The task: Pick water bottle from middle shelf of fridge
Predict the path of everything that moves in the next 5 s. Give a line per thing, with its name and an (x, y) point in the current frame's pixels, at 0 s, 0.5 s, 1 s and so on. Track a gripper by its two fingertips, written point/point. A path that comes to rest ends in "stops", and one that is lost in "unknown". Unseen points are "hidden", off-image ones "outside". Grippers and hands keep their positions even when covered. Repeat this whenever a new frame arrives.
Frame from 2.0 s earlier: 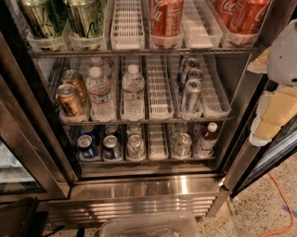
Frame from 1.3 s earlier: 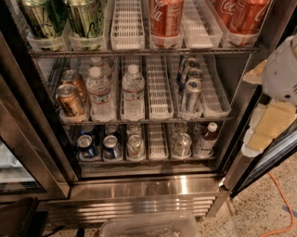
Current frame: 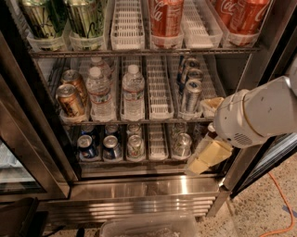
robot gripper: (187, 172)/(200, 103) (172, 173)/(191, 106) (158, 174)/(181, 109) (144, 173)/(173, 111) (132, 172)/(166, 110) (120, 170)/(159, 110) (103, 165)/(148, 106) (95, 156)/(146, 105) (95, 150)/(150, 106) (111, 136)/(169, 99) (116, 132)/(176, 97)

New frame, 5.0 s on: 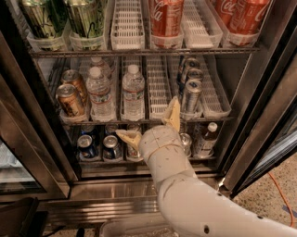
robot gripper: (116, 132)/(176, 97) (110, 126)/(171, 96) (101, 121)/(164, 95) (100, 117)/(158, 94) (108, 109)/(153, 92) (111, 105)/(154, 91) (114, 102)/(154, 90) (118, 99)/(150, 90) (119, 98)/(148, 91) (119, 98)/(146, 91) (119, 98)/(145, 92)

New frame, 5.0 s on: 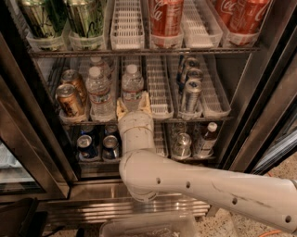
clear plastic water bottle: (132, 94) (132, 94) (131, 93) (131, 94) (131, 95) (127, 90) (131, 87) (149, 84) (159, 85) (165, 87) (164, 89)
robot gripper: (119, 98)/(145, 92) (120, 98)/(144, 92) (120, 98)/(143, 92) (119, 98)/(143, 91) (118, 97)/(143, 90) (112, 94)/(140, 86) (116, 91)/(145, 85) (131, 90)/(162, 83) (141, 92)/(171, 86) (148, 94)/(176, 88) (148, 98)/(175, 90)

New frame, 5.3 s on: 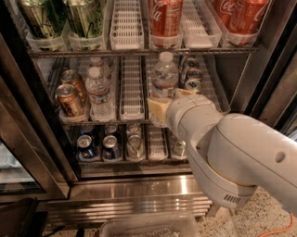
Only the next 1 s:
clear plastic water bottle: (163, 90) (148, 110) (134, 130)
robot gripper: (148, 100)/(174, 91) (134, 121)/(160, 107) (121, 141)/(145, 124)

